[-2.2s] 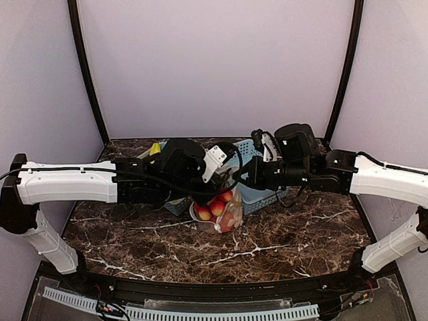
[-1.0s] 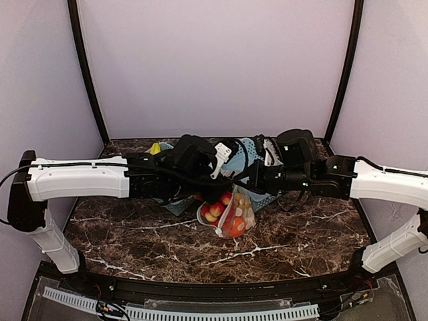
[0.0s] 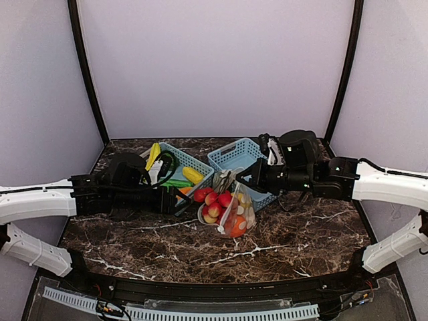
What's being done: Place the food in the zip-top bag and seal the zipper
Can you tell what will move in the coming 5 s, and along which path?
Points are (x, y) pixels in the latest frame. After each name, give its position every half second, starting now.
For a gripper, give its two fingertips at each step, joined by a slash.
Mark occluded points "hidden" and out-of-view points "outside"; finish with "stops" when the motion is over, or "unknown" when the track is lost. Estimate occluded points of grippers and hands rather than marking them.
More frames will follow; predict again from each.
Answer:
clear dotted zip-top bag: (228, 207) (229, 207) (229, 207) (231, 206) (230, 200) (231, 195) (231, 199) (231, 202) (230, 204) stops
bunch of red lychees: (217, 200) (217, 200) (217, 200) (218, 200) (221, 193) (225, 191) (226, 197) (226, 199) (226, 201) (226, 203) (227, 205)
robot's left gripper: (178, 201)/(191, 202) (191, 212)/(201, 211) (197, 214)/(203, 213) (201, 216)/(204, 215) (202, 202)/(203, 202) (202, 185)/(202, 185) (206, 192)/(207, 192) stops
robot's right gripper: (238, 176)/(238, 176) (239, 176)/(239, 176) (240, 175)/(240, 176) (241, 176)/(242, 176) (246, 173)/(246, 173) (259, 165)/(259, 165) (257, 170)/(268, 174) (250, 142)/(262, 143) (217, 171)/(230, 170) (212, 175)/(226, 174) (214, 181)/(229, 179)

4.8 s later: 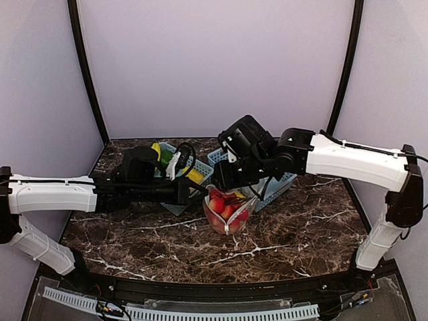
clear dotted zip-top bag: (229, 207) (229, 207) (229, 207) (229, 207) (229, 207) (229, 205) (228, 204) (228, 202) (228, 200) (228, 199) (226, 184)
bunch of red lychees: (227, 205) (227, 205) (225, 205) (226, 206) (226, 207) (224, 205) (223, 204) (222, 203) (222, 202) (221, 201) (223, 191)
round orange fruit: (229, 223) (229, 223) (229, 223) (229, 224) (229, 224) (226, 223) (223, 222) (221, 221) (221, 221) (220, 220) (214, 213)
yellow lemon: (237, 199) (237, 199) (237, 199) (237, 199) (237, 199) (234, 198) (232, 198) (229, 195) (227, 193) (227, 193) (237, 201)
robot's left gripper: (207, 192)/(207, 192) (206, 191)/(207, 191) (204, 191)/(205, 191) (205, 192)/(205, 192) (205, 192)/(205, 192) (203, 190)/(203, 190) (201, 186)/(201, 186) (201, 182)/(201, 182) (201, 181)/(201, 181) (201, 179)/(201, 179) (198, 153)/(198, 153)
robot's right gripper: (213, 181)/(227, 178) (216, 181)/(228, 180) (226, 177)/(232, 176) (215, 178)/(225, 177) (215, 181)/(226, 179) (220, 187)/(226, 186) (220, 196)/(226, 194) (227, 174)/(240, 170) (242, 183)/(259, 176) (255, 181)/(256, 181) (246, 163)/(246, 163)

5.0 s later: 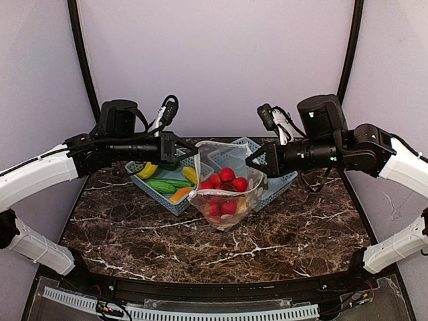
clear dotted zip-top bag: (226, 183) (219, 199) (219, 197) (222, 192) (224, 192) (223, 211) (223, 213) (225, 212) (225, 209) (224, 206) (223, 205)
bunch of red lychees: (223, 190) (212, 203) (213, 202) (216, 198) (220, 197) (220, 211) (220, 214) (222, 214) (222, 211) stops
round orange fruit: (214, 213) (208, 220) (209, 220) (209, 219) (207, 224) (210, 240) (211, 242) (213, 241) (212, 238) (208, 233) (207, 228)
yellow lemon: (237, 201) (229, 195) (230, 194) (233, 198) (237, 208) (237, 219) (237, 221) (239, 218) (241, 215) (243, 216) (246, 218)
robot's left gripper: (197, 152)/(197, 151) (191, 178)/(204, 179) (184, 209)/(196, 223) (193, 222)/(196, 226) (203, 194)/(204, 196) (206, 209)/(207, 211) (206, 211)/(207, 212) (206, 211)/(207, 212) (205, 210)/(206, 211) (193, 189)/(207, 205) (164, 153)/(184, 156)
robot's right gripper: (247, 161)/(247, 161) (237, 181)/(237, 181) (239, 176)/(239, 176) (239, 175)/(239, 175) (262, 154)/(271, 156) (254, 168)/(275, 167) (234, 173)/(248, 169) (239, 169)/(241, 168) (244, 162)/(244, 162) stops

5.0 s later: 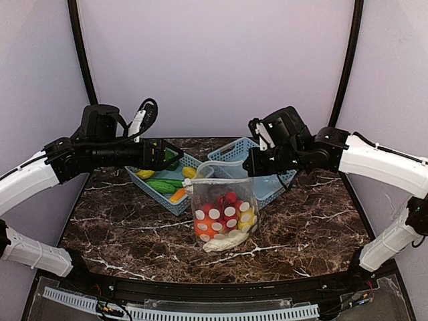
yellow corn cob: (193, 175) (193, 175) (193, 175) (193, 175) (194, 175) (194, 176) (192, 172) (188, 160) (195, 154) (214, 162) (233, 182)
robot's left gripper: (163, 152)/(183, 154) (171, 163)/(190, 157) (176, 170)/(192, 163) (175, 174)/(189, 168) (181, 174)/(192, 168) (186, 173)/(194, 169) (187, 172)/(194, 168) (177, 147)/(184, 143) (184, 132)/(190, 132) (210, 145)/(217, 147) (228, 164)/(235, 168)

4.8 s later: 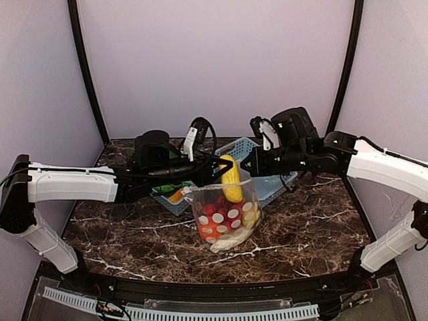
round orange fruit: (211, 229) (213, 230) (214, 230) (214, 230) (214, 230) (216, 230) (219, 230) (223, 230) stops
yellow lemon: (249, 215) (252, 215) (253, 215) (253, 215) (253, 215) (255, 213) (257, 211) (261, 209) stops
yellow corn cob: (231, 179) (237, 188) (241, 196) (243, 200) (244, 202) (245, 201) (247, 199) stops
robot's left gripper: (224, 161)/(232, 164) (233, 176)/(240, 180) (233, 175)/(243, 182) (230, 171)/(242, 179) (201, 144)/(216, 153) (167, 156)/(180, 159) (175, 173)/(186, 175) (174, 182)/(184, 184) (175, 190)/(184, 192) (179, 194)/(189, 196) (180, 195)/(190, 198)

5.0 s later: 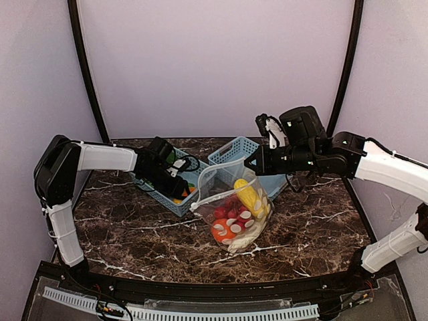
orange-yellow mango: (183, 195) (183, 194) (178, 178) (177, 160) (201, 161) (225, 176) (220, 188) (217, 200) (215, 209) stops
robot's left gripper: (180, 195)/(190, 198) (181, 194)/(190, 196) (173, 177)/(183, 179) (169, 154)/(179, 155) (196, 154)/(206, 156) (217, 172)/(228, 176) (212, 185)/(223, 189) (210, 181)/(227, 186) (191, 168)/(210, 171) (195, 187)/(211, 189) (205, 191)/(206, 191)

